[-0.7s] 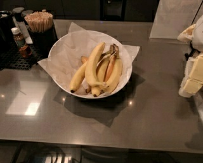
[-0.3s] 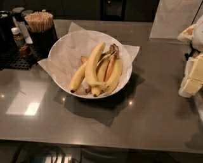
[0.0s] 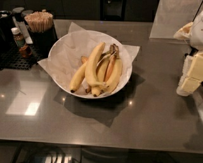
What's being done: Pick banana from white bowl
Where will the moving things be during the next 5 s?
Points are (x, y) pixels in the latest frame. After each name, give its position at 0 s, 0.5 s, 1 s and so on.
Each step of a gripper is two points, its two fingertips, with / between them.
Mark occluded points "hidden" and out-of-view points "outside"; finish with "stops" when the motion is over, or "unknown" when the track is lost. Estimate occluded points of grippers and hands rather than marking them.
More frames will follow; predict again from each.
robot gripper: (174, 37)/(181, 94) (145, 27)/(166, 90) (116, 18)/(150, 86) (100, 19)/(132, 78) (95, 24)/(123, 72) (94, 27)/(119, 71) (90, 28)/(117, 71) (71, 32)/(108, 72) (69, 39)/(108, 76) (74, 44)/(111, 80) (79, 47)/(114, 83)

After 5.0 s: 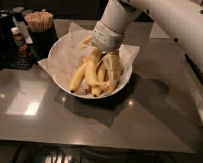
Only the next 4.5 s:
single yellow banana: (93, 65) (93, 67) (92, 70) (92, 70) (92, 70) (91, 69) (100, 69) (113, 69) (116, 63) (115, 55)
robot gripper: (79, 47)/(114, 83) (81, 54)/(111, 83) (83, 61)/(108, 82) (84, 62)/(100, 79) (84, 63)/(99, 78) (86, 64)/(96, 76) (98, 62)/(104, 74) (114, 59)/(118, 74) (118, 49)/(120, 68) (117, 37)/(119, 60)

